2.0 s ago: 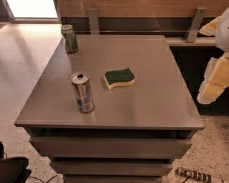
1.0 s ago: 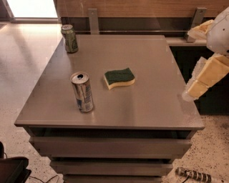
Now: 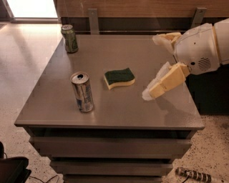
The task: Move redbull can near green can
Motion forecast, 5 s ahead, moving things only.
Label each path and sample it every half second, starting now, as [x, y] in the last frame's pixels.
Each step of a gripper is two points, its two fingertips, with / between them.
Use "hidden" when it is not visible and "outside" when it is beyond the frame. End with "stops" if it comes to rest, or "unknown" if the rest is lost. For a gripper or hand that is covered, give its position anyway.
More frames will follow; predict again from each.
robot gripper with yellow fingers: [145, 96]/[154, 39] [126, 99]/[137, 46] [111, 100]/[124, 49] [105, 102]/[119, 52] [94, 105]/[108, 56] [87, 107]/[100, 60] [79, 110]/[92, 65] [76, 103]/[87, 69] [75, 98]/[85, 72] [73, 93]/[82, 75] [73, 91]/[81, 75]

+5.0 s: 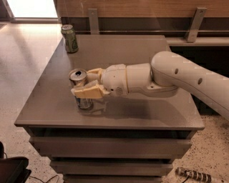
silver and blue Red Bull can: [81, 89] [86, 75] [92, 56] [96, 41] [100, 26] [98, 26] [98, 24] [97, 25] [96, 29] [94, 35] [92, 39]
robot gripper with yellow fingers: [73, 91]/[81, 75] [77, 76]/[86, 62] [83, 56]/[91, 45] [87, 40]/[95, 30] [92, 24]/[99, 16] [90, 24]/[98, 16] [90, 22]/[98, 14] [89, 23]/[97, 15] [89, 26]/[97, 19] [86, 32]/[94, 25] [85, 36]/[93, 30]

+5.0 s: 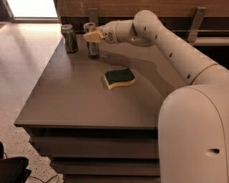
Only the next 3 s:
robot gripper with yellow fingers: [85, 36]/[93, 30] [83, 38]/[91, 32] [83, 39]/[91, 33] [82, 39]/[90, 33] [81, 39]/[89, 33] [80, 41]/[91, 32] [75, 45]/[94, 30]

